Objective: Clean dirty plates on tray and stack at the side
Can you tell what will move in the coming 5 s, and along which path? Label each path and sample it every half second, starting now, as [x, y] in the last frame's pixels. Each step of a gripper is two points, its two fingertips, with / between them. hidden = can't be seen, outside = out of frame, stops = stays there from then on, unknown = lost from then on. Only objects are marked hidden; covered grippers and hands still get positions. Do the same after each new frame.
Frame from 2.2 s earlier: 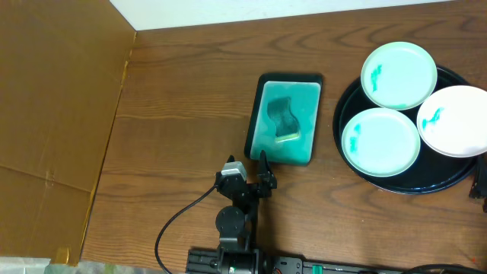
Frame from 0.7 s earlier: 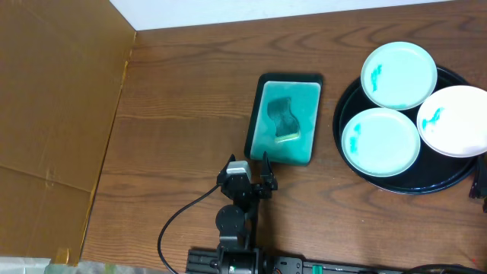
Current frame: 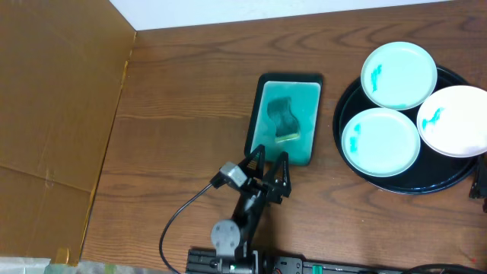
left gripper: [262, 145]/[285, 152] [254, 129]/[280, 134] [270, 98]/[288, 104] [273, 96]/[293, 100] [273, 102]/[297, 102] [273, 109]/[299, 105] [274, 116]/[294, 110] [263, 130]/[304, 113] [264, 129]/[301, 114] [266, 127]/[299, 115] [269, 125]/[292, 118]

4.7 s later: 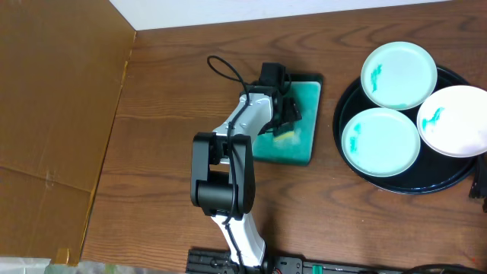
green and yellow sponge: [282, 119] [279, 117] [281, 106] [284, 119] [284, 113] [273, 99] [279, 105] [367, 131] [381, 139] [390, 143] [390, 143]
left gripper: [267, 126]/[298, 116] [271, 121]/[290, 116] [273, 108]/[292, 107] [275, 120]/[296, 120] [275, 113]/[294, 113] [266, 99]/[285, 102] [271, 106]/[288, 110] [358, 124]/[374, 135] [368, 124]/[386, 136] [355, 124]/[375, 136] [306, 125]/[331, 135]
right gripper: [481, 155]/[485, 156] [481, 155]/[485, 156] [481, 155]/[485, 156] [481, 155]/[485, 156] [481, 155]/[485, 156] [481, 155]/[485, 156] [481, 155]/[485, 156] [481, 155]/[485, 156] [481, 155]/[485, 156] [477, 159]/[485, 159] [465, 172]/[485, 167]

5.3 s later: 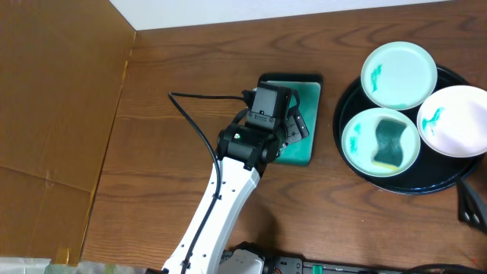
left gripper: [277, 126]/[304, 134] [277, 126]/[304, 135] [277, 126]/[304, 135] [277, 126]/[304, 135] [286, 124]/[310, 136] [332, 116]/[339, 140] [375, 121]/[381, 143] [382, 132]/[394, 149] [382, 137]/[398, 149] [381, 138]/[397, 148] [374, 136]/[390, 146]
right gripper: [459, 179]/[485, 171] [474, 159]/[485, 150] [440, 148]/[450, 132] [408, 148]/[413, 128] [411, 139]/[414, 131] stops

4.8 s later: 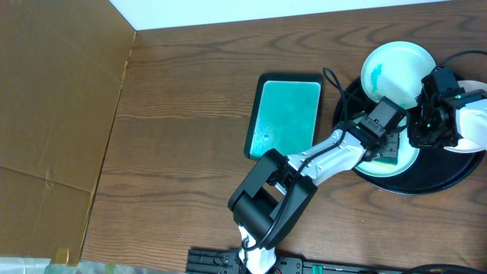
green and yellow sponge: [387, 142] [373, 139] [374, 140] [376, 139] [383, 137] [373, 128] [360, 118] [357, 121] [357, 124] [368, 127] [357, 125]
left gripper: [380, 138]/[395, 148] [366, 133]/[382, 142] [368, 137]/[384, 147] [370, 138]/[386, 148] [376, 135]/[392, 146] [367, 127]/[383, 138] [353, 118]/[370, 129] [350, 122]/[367, 131] [350, 125]/[367, 133] [361, 125]/[377, 135] [350, 123]/[366, 131]

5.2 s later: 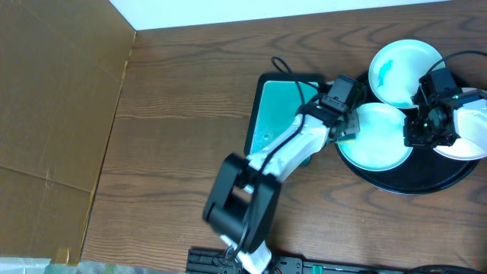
green and yellow sponge: [346, 122] [303, 114] [265, 117] stops
mint green plate: [374, 137] [379, 131] [385, 116] [391, 106] [416, 100] [467, 74] hidden hidden hidden hidden hidden
mint green plate: [406, 74] [406, 74] [406, 74] [406, 74] [406, 74] [406, 74] [406, 74] [406, 74] [406, 74] [406, 74] [394, 83]
left gripper: [339, 121]/[355, 128] [296, 114]/[313, 118] [257, 117]/[275, 119] stops
right gripper: [405, 136]/[409, 130] [402, 135]/[405, 128] [401, 125]/[404, 118] [406, 113]/[410, 107] [409, 116]/[414, 110] outside outside outside outside [419, 80]/[420, 60] [417, 77]/[420, 70]

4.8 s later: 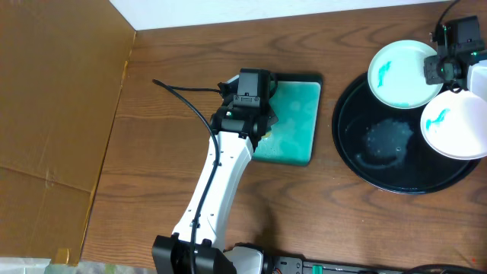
green and yellow sponge: [264, 119] [266, 118] [275, 118] [280, 118] [301, 116] [343, 114] [368, 130] [369, 121] [361, 115] [343, 111] [333, 105]
mint green plate: [406, 74] [374, 96] [373, 128] [373, 129] [373, 129] [372, 129] [371, 129] [368, 127] [367, 126] [365, 125] [362, 125]
white plate: [461, 123] [461, 123] [461, 123] [461, 123] [461, 123] [460, 122] [459, 124] [456, 125] [455, 127] [452, 128] [450, 128]
left gripper: [256, 119]/[274, 120] [257, 117]/[275, 119] [267, 118]/[287, 117] [272, 118]/[292, 117] [292, 115]/[310, 118] [334, 111]/[349, 121] [361, 126]/[377, 135] [361, 119]/[378, 128] [354, 116]/[370, 123] [335, 112]/[351, 118] [324, 106]/[341, 111]
right gripper: [427, 74]/[430, 67] [401, 81]/[404, 75] [400, 112]/[404, 107] [400, 112]/[404, 108] [399, 113]/[403, 108] [399, 113]/[403, 108] [398, 112]/[402, 107] [396, 112]/[399, 107] [394, 112]/[398, 107] stops

